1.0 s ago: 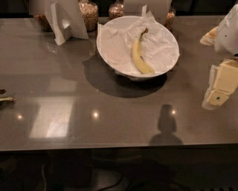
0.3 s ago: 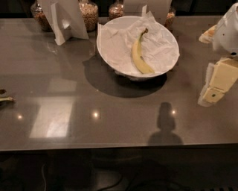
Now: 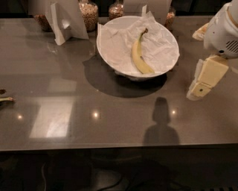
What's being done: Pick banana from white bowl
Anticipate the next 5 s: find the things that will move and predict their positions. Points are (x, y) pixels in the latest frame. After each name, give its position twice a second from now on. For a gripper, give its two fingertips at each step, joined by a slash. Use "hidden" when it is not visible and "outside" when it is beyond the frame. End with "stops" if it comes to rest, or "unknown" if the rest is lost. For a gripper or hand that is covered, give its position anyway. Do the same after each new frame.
robot gripper: (191, 98)/(193, 37) (172, 84)/(181, 28) (154, 70)/(168, 19) (151, 69)/(166, 18) (145, 66)/(163, 18) (139, 56)/(157, 19) (136, 56)/(154, 24) (134, 59)/(153, 31) (132, 62)/(151, 37) (131, 63)/(150, 40) (132, 62)/(149, 41)

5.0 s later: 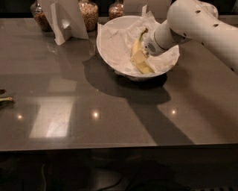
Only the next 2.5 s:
yellow banana: (140, 55) (140, 55) (141, 55) (142, 54) (142, 54) (144, 51)
robot gripper: (132, 62)/(149, 41) (135, 62)/(151, 43) (135, 63)/(151, 47) (138, 63)/(148, 54) (139, 64)/(148, 56) (140, 61)/(150, 53)

